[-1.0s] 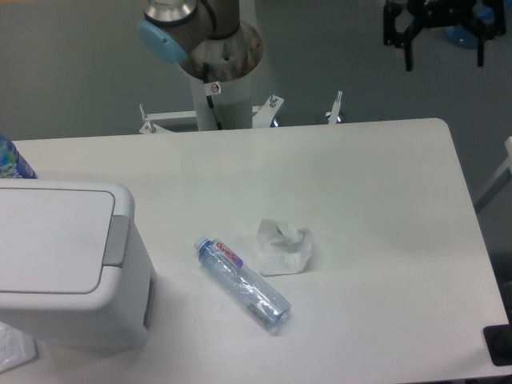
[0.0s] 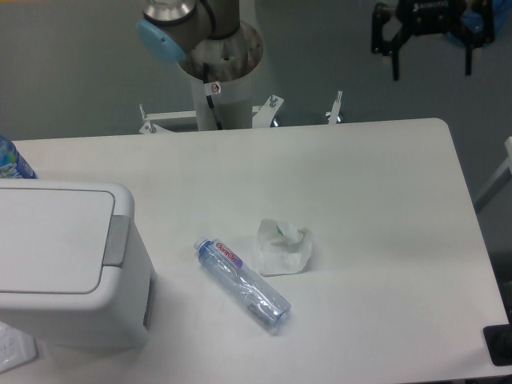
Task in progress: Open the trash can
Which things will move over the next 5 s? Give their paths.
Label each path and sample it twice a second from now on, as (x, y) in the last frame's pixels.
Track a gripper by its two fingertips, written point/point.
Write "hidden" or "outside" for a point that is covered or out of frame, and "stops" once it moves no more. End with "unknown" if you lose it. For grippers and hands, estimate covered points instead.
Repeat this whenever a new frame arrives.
gripper: (472, 67)/(404, 73) (413, 100)/(347, 107) (334, 164)/(269, 169) (276, 224)/(212, 227) (235, 241)/(171, 244) (207, 246)/(143, 249) (193, 247)/(129, 248) (188, 247)/(125, 247) (187, 247)/(124, 247) (249, 239)/(182, 245) (337, 210)/(275, 227)

